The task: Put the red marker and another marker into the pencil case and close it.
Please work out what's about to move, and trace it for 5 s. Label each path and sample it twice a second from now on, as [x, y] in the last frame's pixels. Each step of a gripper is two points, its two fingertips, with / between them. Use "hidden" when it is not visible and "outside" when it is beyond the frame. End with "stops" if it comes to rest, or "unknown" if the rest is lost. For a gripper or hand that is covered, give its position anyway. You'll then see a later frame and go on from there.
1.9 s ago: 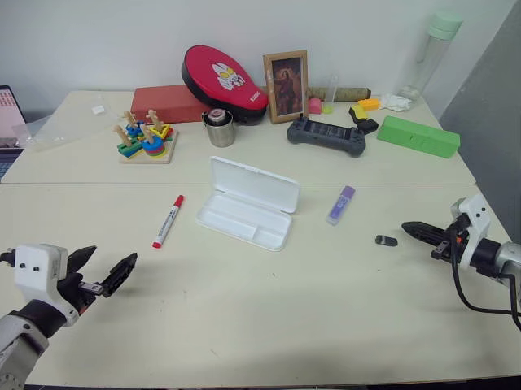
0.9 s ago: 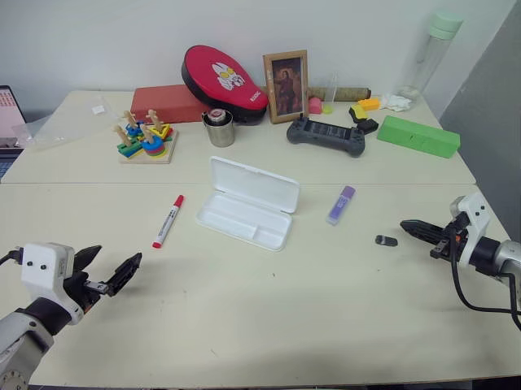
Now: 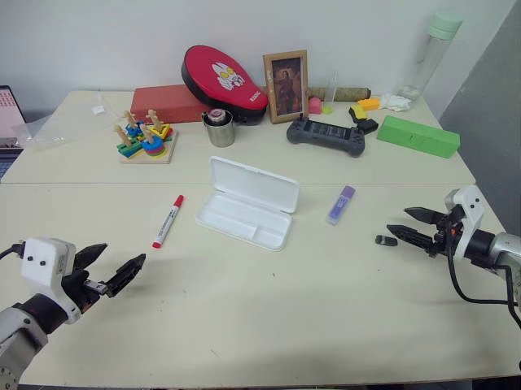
translucent white pencil case: [248, 204] [248, 204] [248, 204] [248, 204] [248, 204] [248, 204] [248, 204] [248, 204] [248, 204] [243, 207] [231, 198]
left gripper: [107, 245]/[146, 254] [120, 246]/[153, 265] [132, 247]/[159, 275] [134, 242]/[160, 272] [136, 238]/[162, 269] [143, 233]/[168, 264] [167, 219]/[184, 253] [196, 215]/[202, 249] [206, 214]/[209, 247] [207, 223]/[209, 242] [208, 229]/[211, 237]
right gripper: [404, 210]/[387, 226] [369, 218]/[362, 249] [334, 227]/[337, 269] [301, 230]/[307, 272] [273, 234]/[282, 275] [274, 227]/[282, 268] [298, 219]/[304, 261] [313, 227]/[320, 271] stops

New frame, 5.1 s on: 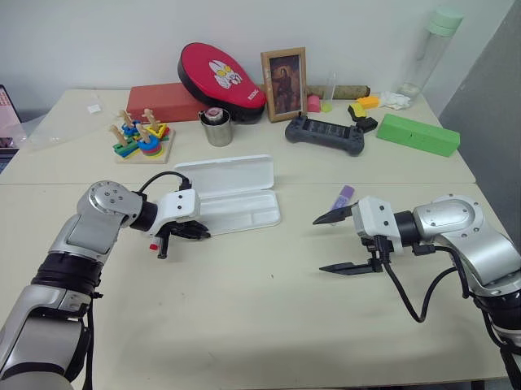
translucent white pencil case: [228, 196] [248, 215] [256, 237] [256, 246] stops
left gripper: [208, 230]/[211, 236] [220, 249]/[221, 255] [227, 273]/[228, 280] [228, 283]/[230, 288] [232, 272]/[231, 297] [217, 247]/[221, 290] [175, 213]/[195, 249] [141, 209]/[176, 226] [152, 209]/[188, 217] [160, 210]/[191, 215] [166, 213]/[176, 215]
right gripper: [313, 223]/[319, 268] [313, 223]/[320, 268] [317, 224]/[324, 270] [317, 224]/[324, 270] [317, 222]/[324, 268] [322, 217]/[328, 262] [330, 213]/[338, 260] [329, 211]/[341, 261] [327, 203]/[338, 256] [326, 202]/[337, 254] [326, 200]/[336, 252]

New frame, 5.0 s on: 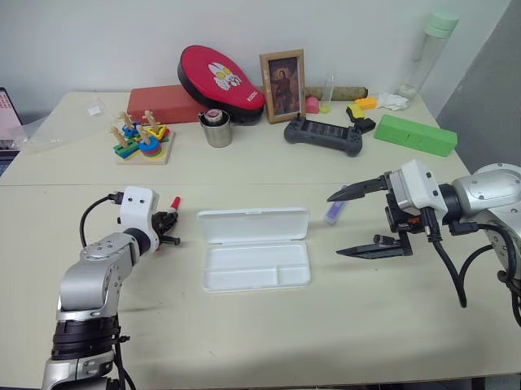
red and white marker: [167, 223] [147, 212] [163, 192] [233, 208] [254, 243] [264, 253] [260, 255] [261, 251] [262, 253] stops
left gripper: [166, 213]/[176, 215] [149, 199]/[159, 203] [171, 179]/[180, 186] [246, 200]/[252, 210] [266, 237]/[268, 248] [275, 246]/[278, 257] [273, 247]/[275, 262] [271, 232]/[277, 271] [249, 206]/[261, 255] [233, 152]/[247, 206] [230, 157]/[239, 212]
right gripper: [326, 200]/[336, 252] [328, 204]/[338, 256] [329, 206]/[339, 257] [329, 201]/[336, 250] [329, 193]/[334, 242] [328, 193]/[333, 241] [328, 193]/[333, 241] [328, 193]/[333, 241] [332, 191]/[335, 238] [338, 186]/[337, 225] [331, 186]/[333, 221]

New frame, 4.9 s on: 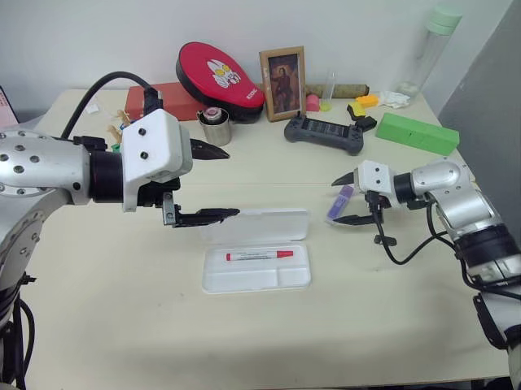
purple highlighter: [341, 205] [337, 205] [335, 204] [330, 204] [330, 205] [331, 203] [329, 197] [313, 192] [277, 206] [242, 221] [233, 251]
small black eraser: [387, 241] [383, 240] [381, 238] [378, 235] [377, 235] [377, 235] [377, 235] [377, 235] [377, 235] [377, 235] hidden
left gripper: [230, 157]/[240, 211] [226, 160]/[237, 213] [228, 159]/[240, 212] [230, 158]/[242, 210] [230, 156]/[244, 208] [232, 157]/[246, 208] [227, 157]/[242, 207] [211, 169]/[228, 218] [187, 188]/[203, 236] [166, 202]/[182, 249] [158, 198]/[174, 243]
right gripper: [331, 184]/[332, 220] [329, 190]/[339, 223] [325, 190]/[335, 221] [321, 197]/[325, 217] [321, 199]/[323, 212] [324, 198]/[324, 210] [322, 190]/[322, 203] [304, 183]/[304, 199] [268, 194]/[269, 214] [234, 209]/[234, 230] [225, 240]/[224, 260]

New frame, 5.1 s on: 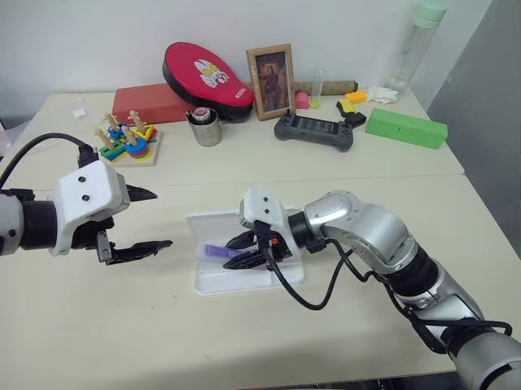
translucent white pencil case: [247, 251] [247, 251] [247, 251] [247, 251] [235, 237] stops
red and white marker: [252, 253] [252, 253] [252, 253] [252, 253] [243, 245] [240, 241] stops
purple highlighter: [233, 257] [230, 263] [234, 273] [235, 276] [233, 267] stops
small black eraser: hidden [377, 235] [377, 235] [377, 235] [377, 235] [377, 235] [377, 235] [377, 235] [376, 235] [372, 234] [341, 237]
left gripper: [157, 197]/[173, 242] [158, 188]/[173, 234] [159, 188]/[173, 233] [160, 185]/[174, 232] [165, 186]/[182, 232] [196, 190]/[206, 244] [209, 206]/[215, 263] [217, 220]/[221, 276] [222, 225]/[227, 283] [220, 218]/[228, 273] [211, 199]/[224, 253]
right gripper: [225, 246]/[223, 266] [223, 254]/[221, 272] [227, 258]/[227, 279] [228, 249]/[226, 290] [248, 206]/[244, 248] [296, 194]/[291, 232] [331, 203]/[325, 236] [361, 213]/[357, 242] [377, 222]/[374, 241] [371, 229]/[370, 238] [339, 230]/[340, 241]

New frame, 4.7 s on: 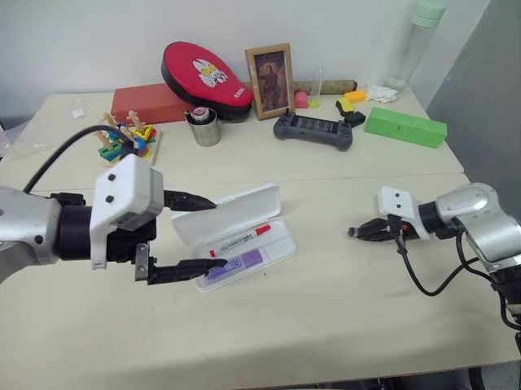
small black eraser: [359, 233] [328, 239] [298, 246] [280, 253] stops
left gripper: [217, 206]/[227, 262] [207, 195]/[222, 247] [198, 183]/[216, 233] [191, 174]/[212, 221] [179, 165]/[205, 207] [168, 155]/[198, 192] [160, 151]/[193, 185] [159, 154]/[192, 187] [156, 161]/[188, 193] [152, 169]/[184, 200] [148, 175]/[173, 200]
right gripper: [358, 228]/[357, 237] [326, 230]/[328, 243] [294, 233]/[299, 250] [277, 227]/[286, 254] [290, 213]/[296, 246] [303, 200]/[306, 238] [310, 202]/[312, 227] [312, 212]/[312, 218] [311, 213]/[312, 217] [310, 198]/[311, 201] [309, 190]/[310, 193]

